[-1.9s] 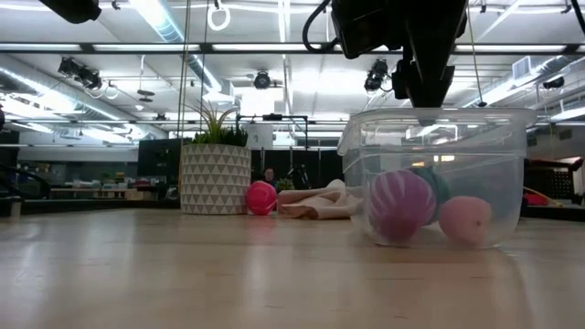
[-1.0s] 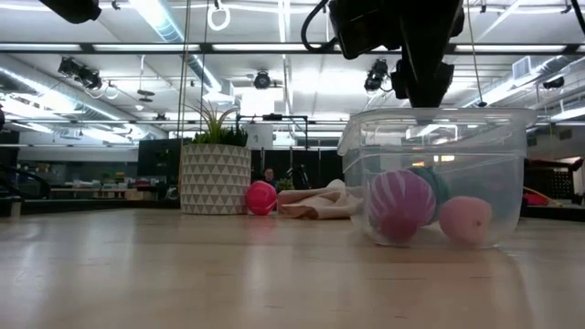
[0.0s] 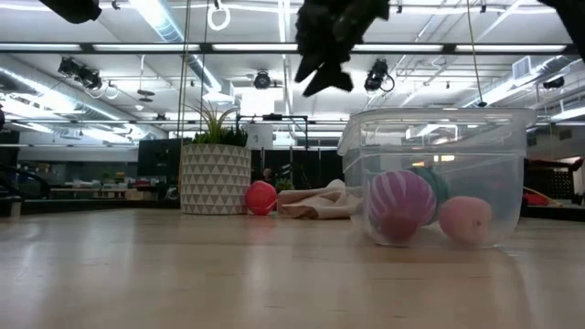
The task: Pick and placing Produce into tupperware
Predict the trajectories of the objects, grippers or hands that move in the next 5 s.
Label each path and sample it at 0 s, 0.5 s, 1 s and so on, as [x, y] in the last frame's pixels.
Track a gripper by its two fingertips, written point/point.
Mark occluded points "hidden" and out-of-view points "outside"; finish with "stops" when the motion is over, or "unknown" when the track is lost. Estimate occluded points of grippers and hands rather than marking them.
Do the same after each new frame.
red toy pepper: [261, 198] [261, 198] [261, 198] [261, 198] [261, 198] [261, 198] [267, 181] [294, 111] [358, 57] [394, 126] [393, 158]
purple striped toy onion: [401, 202] [401, 202] [401, 202] [401, 202] [401, 202] [401, 202] [401, 202] [401, 202] [401, 202] [404, 202] [415, 202]
peach-colored toy potato: [465, 219] [465, 219] [465, 219] [465, 219] [465, 219] [465, 219] [465, 219] [465, 219] [465, 219] [468, 219] [481, 216]
robot's right gripper: [297, 79]/[305, 94] [272, 147]/[286, 163] [254, 158]/[267, 162] [254, 184]/[269, 183] [251, 197]/[267, 194] [254, 197]/[267, 195] [262, 188]/[273, 187] [284, 93]/[291, 106] [377, 39]/[367, 69] [398, 106]/[394, 128] [403, 96]/[397, 125]

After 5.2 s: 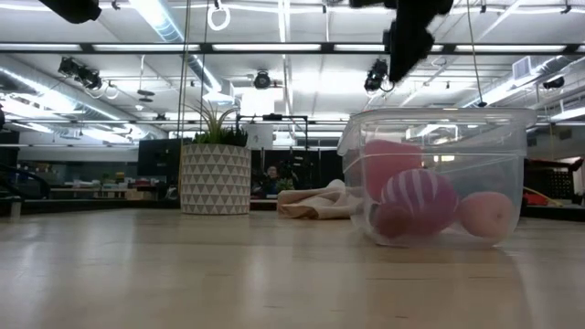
robot's right gripper: [398, 63]/[394, 89] outside outside outside [466, 13]/[466, 13] [466, 18]/[466, 18] [457, 66]/[457, 66] [458, 80]/[458, 80] [453, 88]/[452, 90] stops

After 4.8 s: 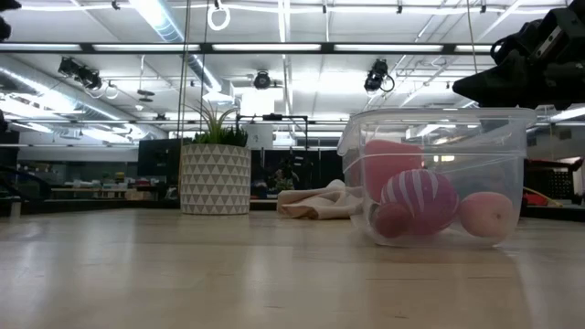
robot's left gripper: outside outside outside [147, 0]/outside [154, 52]/[154, 51] [144, 106]/[144, 105] [144, 108]/[143, 107] [149, 97]/[145, 93] [149, 95]/[146, 92] [148, 85]/[145, 82] [144, 59]/[141, 56]

